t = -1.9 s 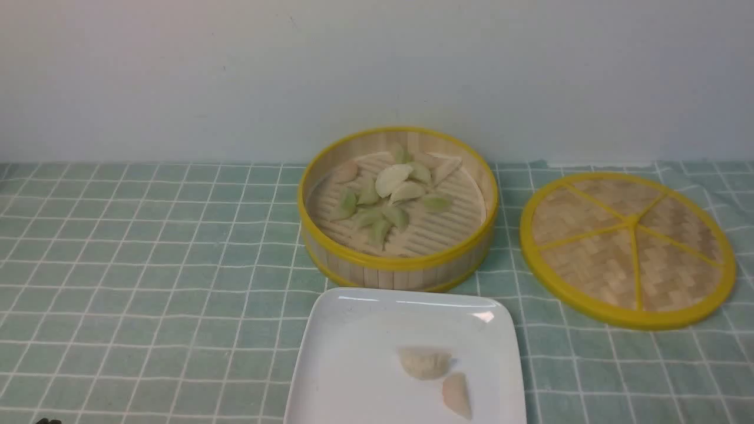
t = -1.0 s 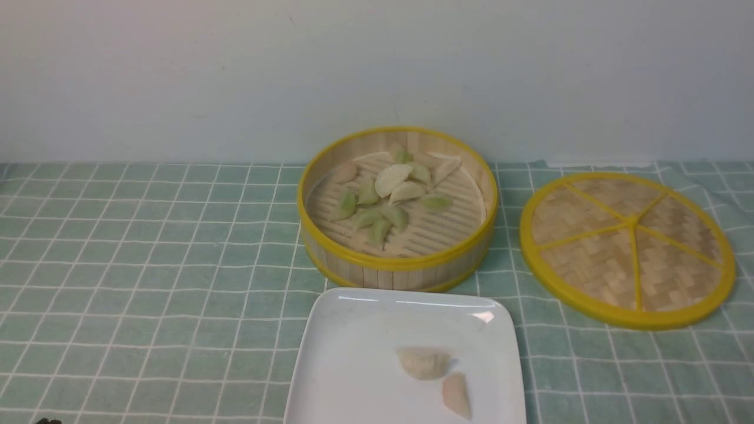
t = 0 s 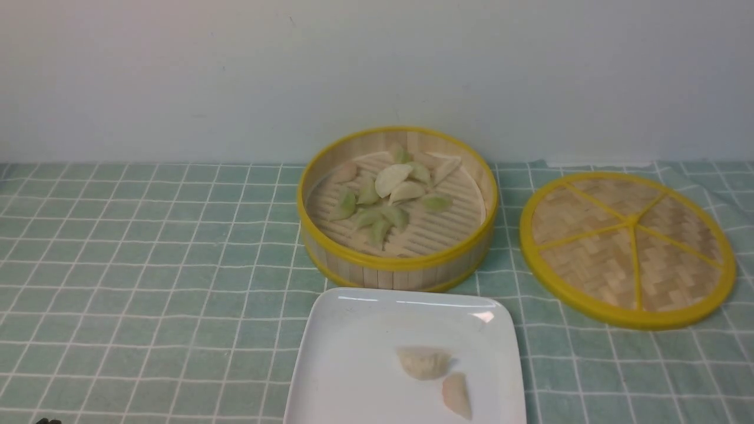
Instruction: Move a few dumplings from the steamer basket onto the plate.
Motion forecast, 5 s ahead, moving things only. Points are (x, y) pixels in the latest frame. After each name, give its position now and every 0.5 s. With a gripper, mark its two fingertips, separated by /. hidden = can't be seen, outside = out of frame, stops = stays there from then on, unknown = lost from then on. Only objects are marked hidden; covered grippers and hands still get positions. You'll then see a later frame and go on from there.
green dumpling: (436, 203) (436, 203) (436, 203) (436, 203) hidden (461, 164) (434, 302) (405, 406) (398, 413) stops
robot's right gripper: outside outside (534, 184)/(534, 184) (428, 198)/(436, 189) (419, 213)/(438, 188) (447, 185)/(455, 177) (412, 317)/(422, 308) (377, 412)/(396, 389) (361, 215)/(392, 186) (387, 214)/(415, 197) (389, 218)/(397, 213)

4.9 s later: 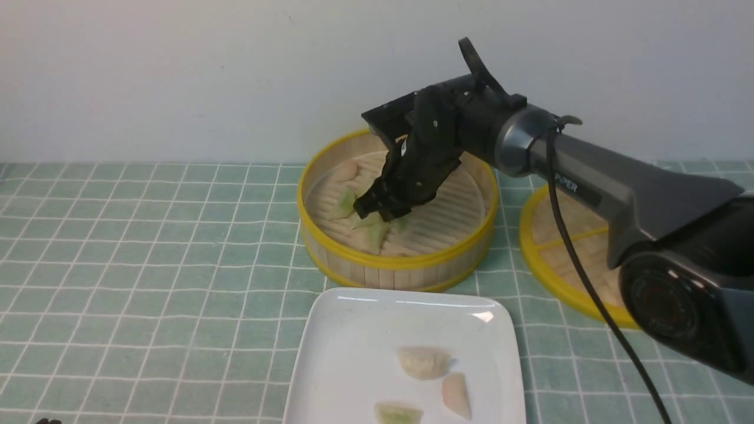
green dumpling: (397, 219) (399, 170) (397, 320) (385, 376) stops
robot's right gripper: (384, 215)/(394, 210) (387, 163)/(396, 159) (382, 309)/(392, 303) (368, 367)/(392, 349) (470, 187)/(475, 185) outside outside outside outside outside outside

